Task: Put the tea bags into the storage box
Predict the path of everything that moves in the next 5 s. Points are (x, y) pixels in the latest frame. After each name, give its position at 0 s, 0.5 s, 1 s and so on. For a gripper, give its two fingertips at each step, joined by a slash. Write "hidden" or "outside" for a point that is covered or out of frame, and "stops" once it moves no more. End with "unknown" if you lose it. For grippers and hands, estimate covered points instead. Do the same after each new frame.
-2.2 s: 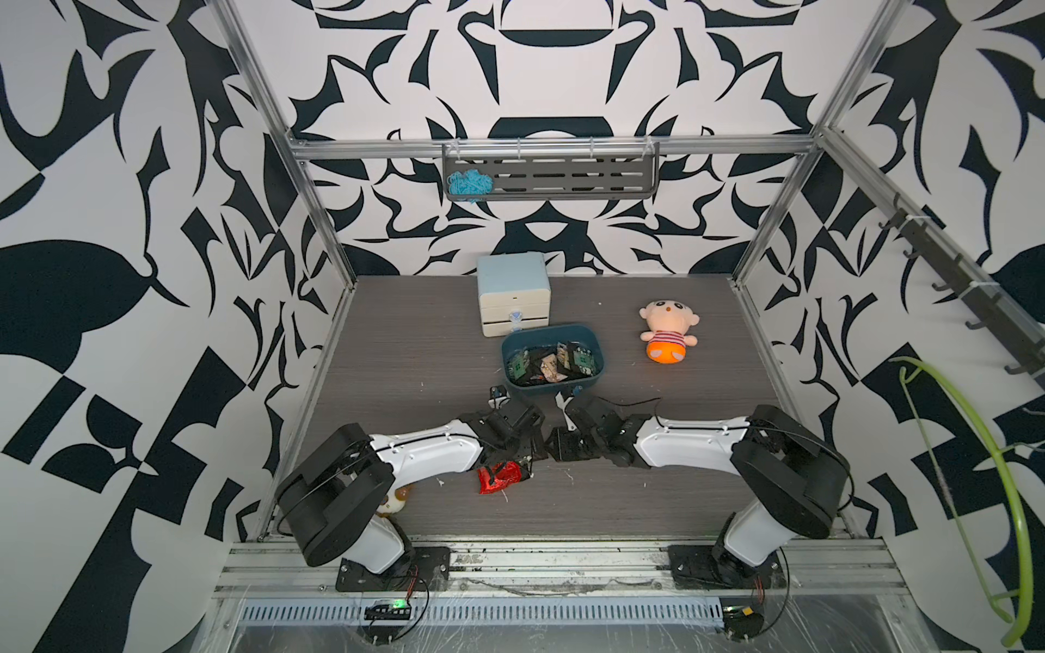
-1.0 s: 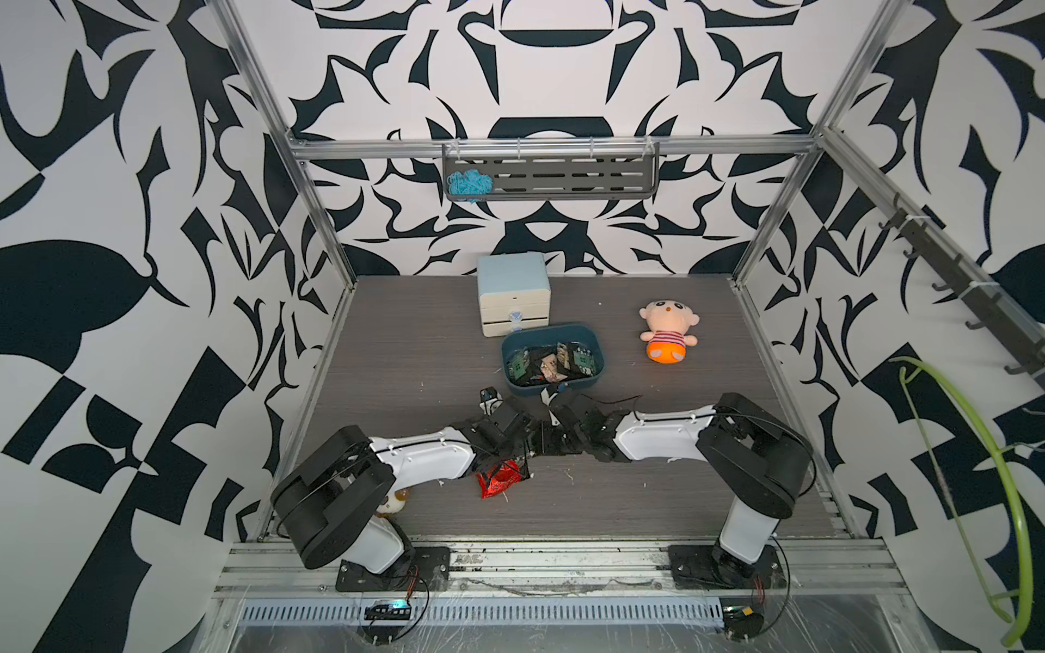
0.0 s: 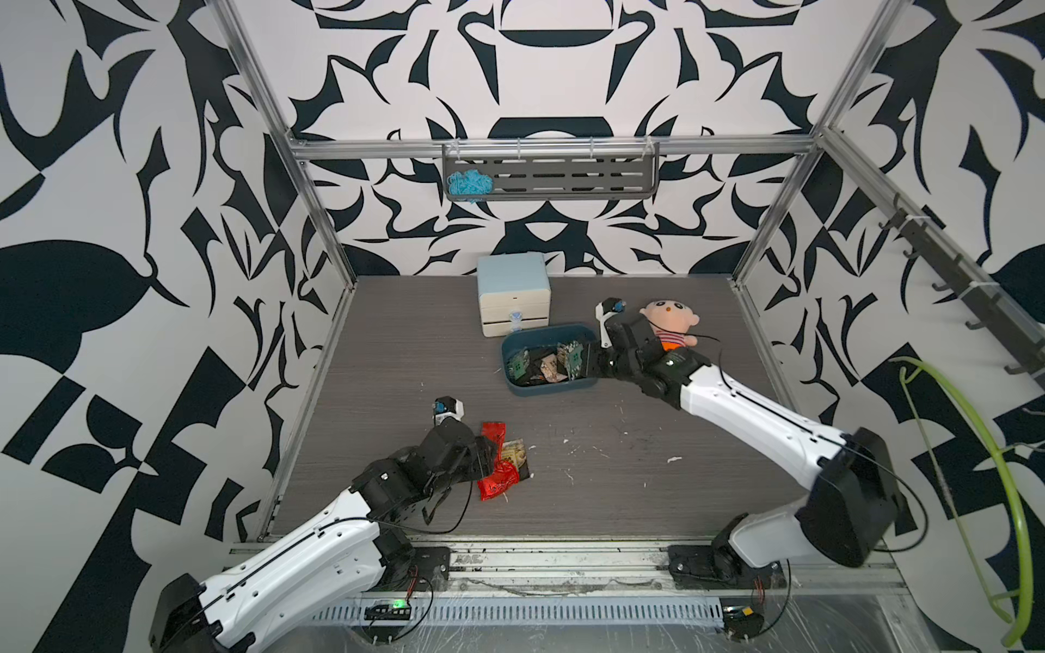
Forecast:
green tea bag: (575, 358) (562, 364) (555, 367) (555, 367) (555, 367) (555, 367) (555, 367) (555, 367) (555, 367) (555, 367) hidden
black and yellow tea bag: (516, 460) (516, 460) (516, 460) (516, 460) (517, 460) (518, 459) (528, 453) (580, 407) (558, 363) stops
robot's left gripper: (468, 451)/(495, 446) (457, 475)/(484, 469) (462, 475)/(486, 469) (474, 468)/(496, 462) (485, 465)/(499, 461) (491, 461)/(504, 456) (487, 463)/(502, 458) (462, 465)/(486, 458) (460, 468)/(483, 457) (450, 473)/(473, 460) (452, 460)/(476, 446)
robot's right gripper: (582, 355)/(583, 355) (559, 354)/(569, 356) (581, 359)/(605, 360) (541, 437)/(564, 435) (525, 455)/(541, 456) (515, 455)/(524, 456) (528, 453)/(529, 453) (595, 393)/(596, 393) (563, 342)/(563, 342) (568, 356)/(568, 356) (570, 356)/(580, 358)

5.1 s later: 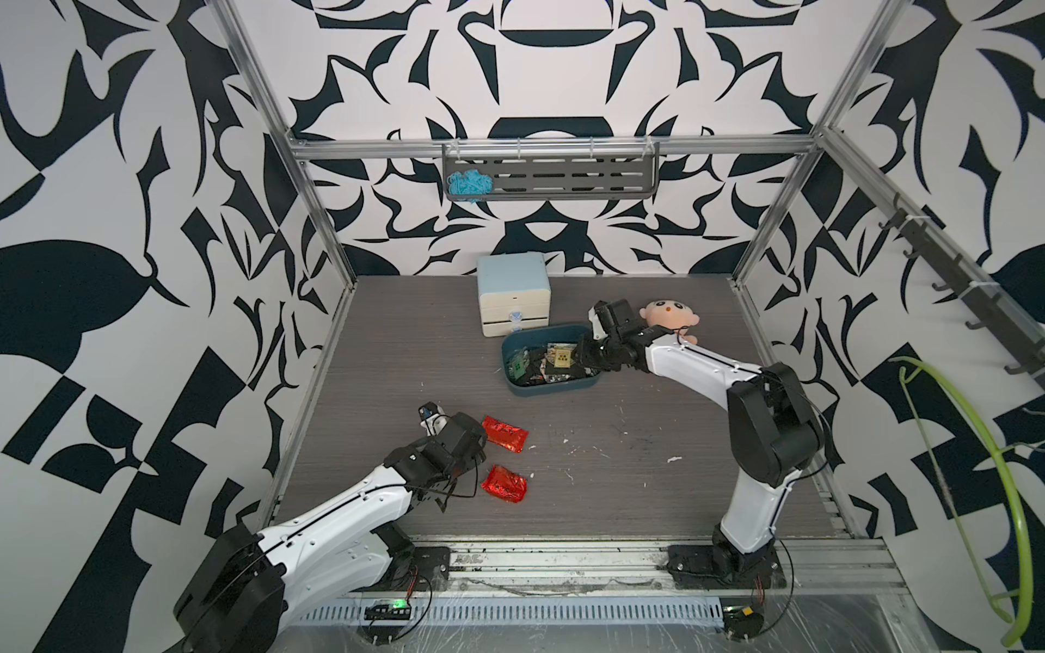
red tea bag: (503, 434) (503, 434) (503, 434) (507, 433) (509, 429) (511, 424) (513, 426) (514, 428) (518, 415) (530, 381) (542, 353)
robot's left gripper: (452, 456)/(476, 443) (463, 440)/(482, 427) (473, 444)/(487, 431) (483, 431)/(489, 425) (489, 425)/(490, 424) (489, 423)/(489, 423) (496, 415)/(497, 415) (498, 418)/(499, 417) (498, 419)/(498, 419) (472, 404)/(493, 395) (461, 446)/(491, 434)
robot's right gripper: (572, 355)/(583, 358) (622, 366)/(636, 367) (636, 408)/(651, 408) (640, 405)/(655, 406) (636, 412)/(651, 412) (584, 431)/(599, 433) (529, 436)/(545, 438) (515, 429)/(531, 433) (513, 424)/(514, 424) (550, 373)/(551, 373) (547, 355)/(548, 355)

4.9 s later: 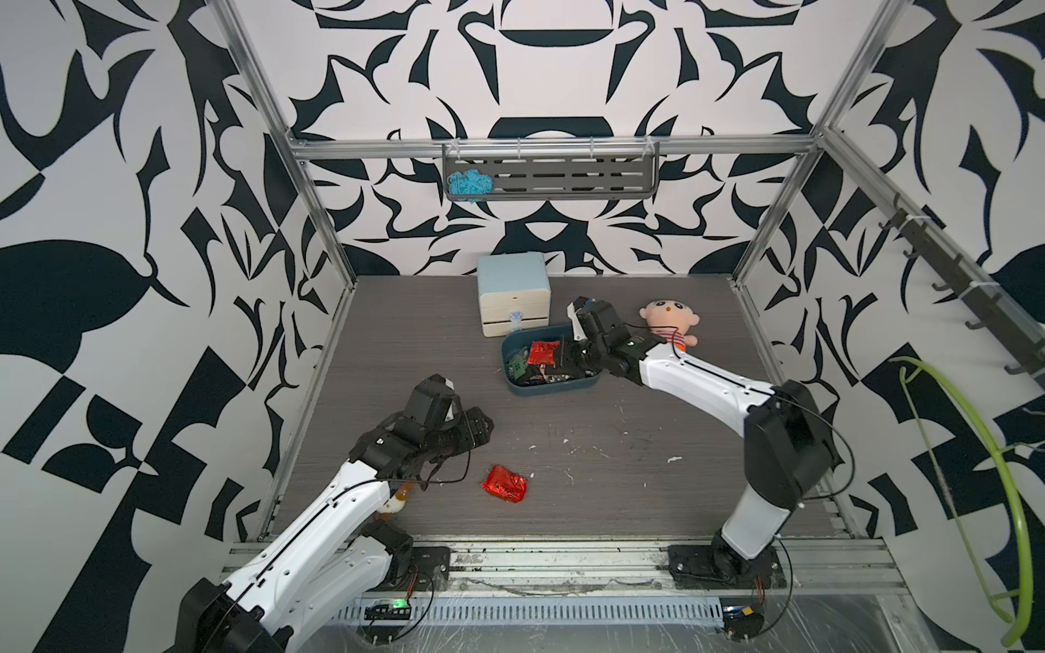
red tea bag: (545, 353) (527, 356) stops
red tea bag: (505, 483) (505, 483) (505, 483) (505, 483) (505, 483) (503, 483) (513, 482) (592, 392) (562, 349) (530, 356) (529, 368)
robot's left gripper: (463, 437)/(493, 425) (461, 461)/(491, 448) (465, 475)/(494, 461) (468, 477)/(491, 466) (475, 485)/(491, 476) (479, 484)/(491, 478) (479, 477)/(487, 473) (472, 467)/(482, 462) (460, 455)/(474, 447) (452, 452)/(467, 444) (449, 453)/(465, 444)
robot's right gripper: (554, 355)/(555, 355) (537, 354)/(538, 355) (541, 345)/(556, 345) (540, 446)/(575, 440) (526, 481)/(558, 485) (498, 482)/(522, 488) (510, 486)/(513, 486) (587, 400)/(590, 400) (553, 352)/(555, 353) (531, 361)/(533, 362) (527, 366)/(546, 366)

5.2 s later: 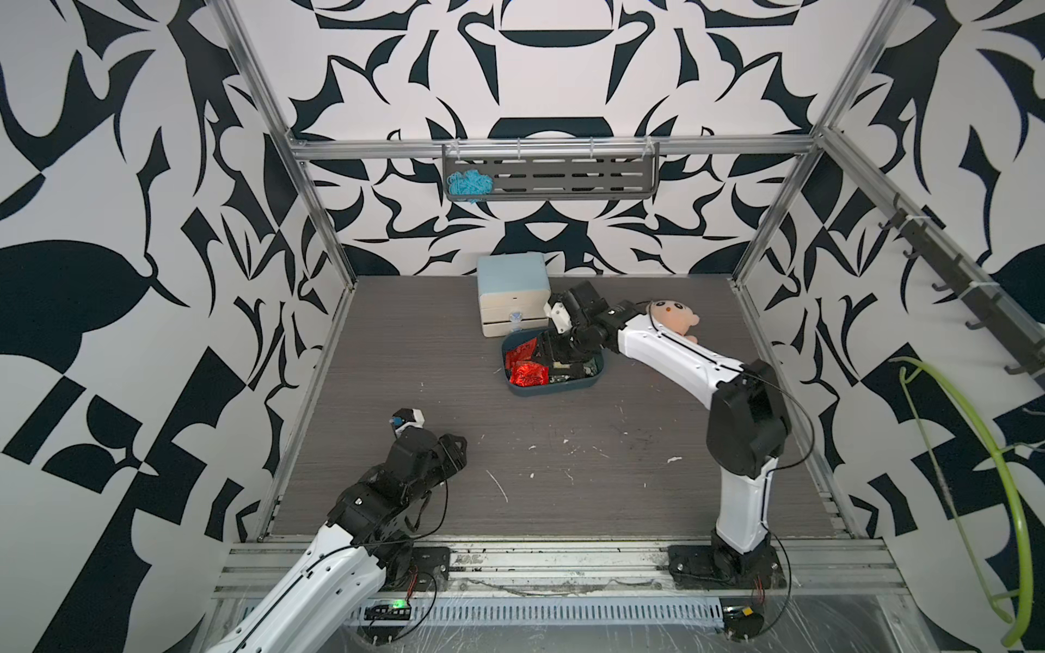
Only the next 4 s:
robot's left gripper: (444, 454)/(465, 441) (447, 439)/(484, 419) (448, 387)/(491, 376) (401, 360)/(446, 348) (383, 377)/(424, 364) (376, 384)/(417, 372) (385, 377)/(425, 369) (393, 371)/(433, 366) (393, 371)/(433, 366)
robot's right gripper: (532, 358)/(556, 357) (586, 357)/(617, 351) (638, 384)/(672, 378) (650, 380)/(686, 377) (667, 380)/(706, 379) stops

